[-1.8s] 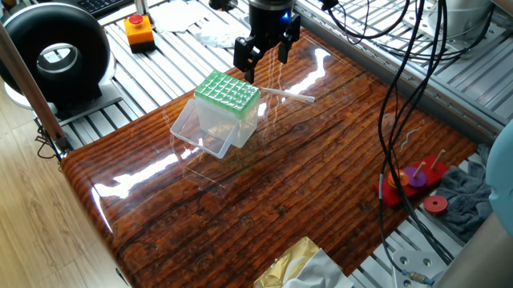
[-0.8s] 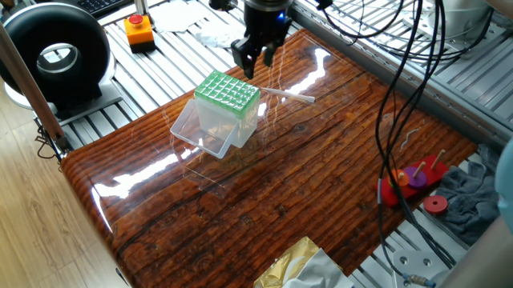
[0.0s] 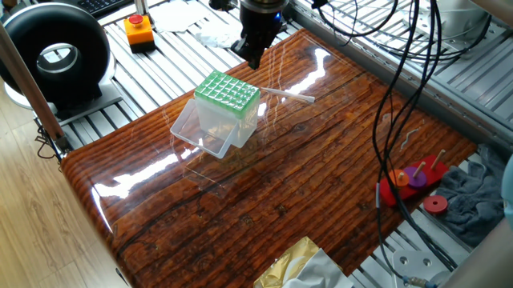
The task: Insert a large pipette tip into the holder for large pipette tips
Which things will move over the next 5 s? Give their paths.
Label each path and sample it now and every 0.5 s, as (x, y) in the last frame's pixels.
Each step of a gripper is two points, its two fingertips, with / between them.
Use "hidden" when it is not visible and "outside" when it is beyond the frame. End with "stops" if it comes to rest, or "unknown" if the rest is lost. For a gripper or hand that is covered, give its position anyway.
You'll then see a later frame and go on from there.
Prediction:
gripper: (254, 67)/(254, 67) (263, 66)/(264, 66) (278, 66)/(278, 65) (290, 68)/(290, 68) (287, 71)/(287, 71) (278, 68)/(278, 68) (275, 70)/(275, 70) (258, 74)/(259, 74) (253, 72)/(253, 71) (255, 60)/(255, 60) (259, 54)/(259, 54)

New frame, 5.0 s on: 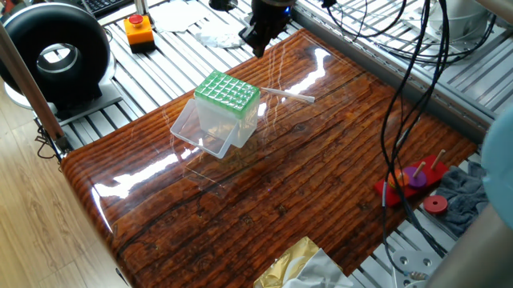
gripper: (258, 56)/(258, 55) (264, 53)/(264, 53) (271, 59)/(271, 59) (267, 67)/(267, 67) (274, 66)/(274, 66) (269, 64)/(269, 64) (272, 61)/(273, 60) (287, 51)/(287, 51) (303, 51)/(303, 51) (316, 56)/(317, 56) (317, 58)/(317, 58)

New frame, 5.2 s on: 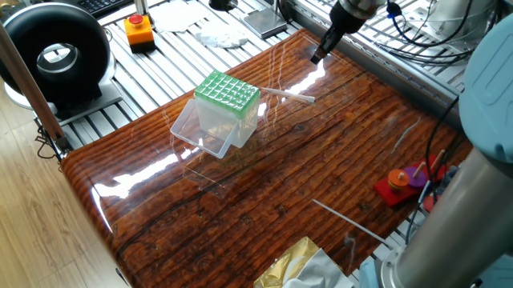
gripper: (315, 62)/(315, 62) (315, 65)/(315, 65) (317, 69)/(317, 68) (313, 71)/(313, 70) (307, 75)/(307, 74) (306, 77)/(306, 76) (313, 79)/(313, 79) (315, 81)/(315, 81) (311, 82)/(311, 82) (309, 83)/(309, 83) (307, 86)/(308, 85)

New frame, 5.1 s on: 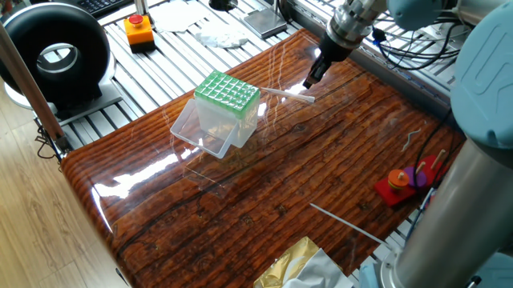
gripper: (307, 86)/(307, 86) (305, 88)/(305, 88) (302, 84)/(302, 84) (292, 75)/(292, 75) (293, 75)/(294, 75) (303, 79)/(303, 78) (311, 83)/(311, 82) (315, 84)/(315, 84) (311, 80)/(311, 80) (306, 74)/(306, 74) (300, 71)/(300, 71)

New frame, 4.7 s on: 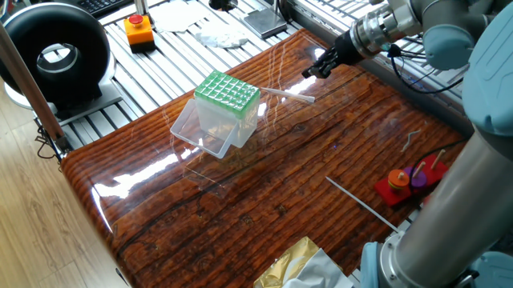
gripper: (303, 71)/(303, 71) (298, 74)/(298, 74) (299, 82)/(300, 82) (304, 86)/(304, 86) (303, 85)/(305, 83) (300, 87)/(304, 81) (301, 87)/(304, 82) (304, 89)/(307, 84) (304, 91)/(308, 85) (306, 94)/(309, 88) (310, 97)/(313, 91)

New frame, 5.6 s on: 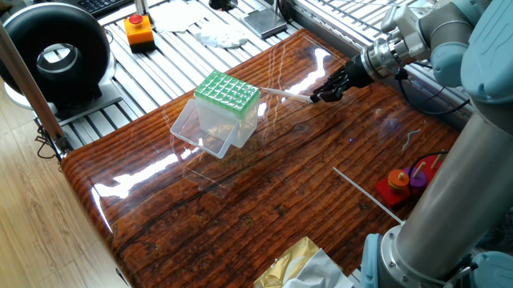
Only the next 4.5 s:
large translucent pipette tip: (289, 95) (289, 95) (289, 95) (289, 95) (289, 93) (289, 91) (289, 89) (289, 88) (287, 86) (288, 80)
gripper: (312, 98)/(315, 92) (311, 98)/(314, 92) (310, 97)/(313, 91) (309, 97)/(312, 91) (309, 96)/(311, 92) (310, 95)/(311, 93) (311, 94)/(312, 92) (311, 92)/(311, 92) (309, 90)/(309, 90) (308, 84)/(308, 84)

